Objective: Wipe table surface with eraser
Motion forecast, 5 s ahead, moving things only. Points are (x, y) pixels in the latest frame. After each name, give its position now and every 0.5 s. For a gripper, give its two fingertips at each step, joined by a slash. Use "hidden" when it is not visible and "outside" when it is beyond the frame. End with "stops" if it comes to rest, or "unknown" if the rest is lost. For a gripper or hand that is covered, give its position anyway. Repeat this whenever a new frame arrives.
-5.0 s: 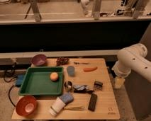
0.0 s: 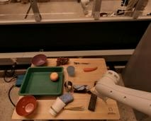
robot's right gripper: (106, 103)/(91, 91) (104, 104)/(88, 93) (102, 105)/(86, 95) (101, 106)/(85, 96) (100, 106)/(85, 97) (98, 105)/(88, 99) (96, 101)/(93, 99) (97, 102)/(91, 99) (101, 105)/(86, 97) (101, 105)/(86, 96) (101, 105)/(85, 97)

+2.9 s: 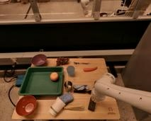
black rectangular eraser: (93, 102) (93, 102) (93, 102) (93, 102) (93, 102) (93, 102) (94, 101) (95, 101) (96, 100) (96, 100) (96, 99)
robot's right gripper: (96, 102)/(91, 99) (96, 101)/(93, 99) (100, 104)/(87, 97) (101, 105)/(86, 96) (101, 105)/(86, 97) (98, 105)/(86, 99) (96, 103)/(90, 100) (96, 102)/(93, 101) (96, 101)/(94, 100) (96, 100)/(94, 99) (96, 99)/(93, 98)

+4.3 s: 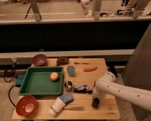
black rectangular eraser: (97, 100) (96, 99) (96, 98) (95, 98) (100, 105) (105, 107) (107, 104) (99, 103) (96, 106) (98, 108) (104, 106)
robot's right gripper: (96, 100)/(94, 99) (96, 99)/(94, 98) (95, 99)/(93, 98) (95, 98)/(92, 98) (100, 106)/(97, 105) (105, 108)/(102, 107) (108, 103)/(105, 102) (98, 103)/(96, 103) (92, 106)/(89, 106) (97, 108)/(95, 108) (104, 106)/(102, 105)

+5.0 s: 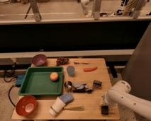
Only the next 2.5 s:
black rectangular eraser: (104, 106) (101, 103) (96, 102) (92, 105) (98, 107) (107, 106)
robot's right gripper: (104, 106)/(102, 105) (104, 103)/(102, 103) (95, 102)/(93, 102) (91, 105)/(89, 105) (98, 108)/(95, 108) (108, 106)/(106, 106)

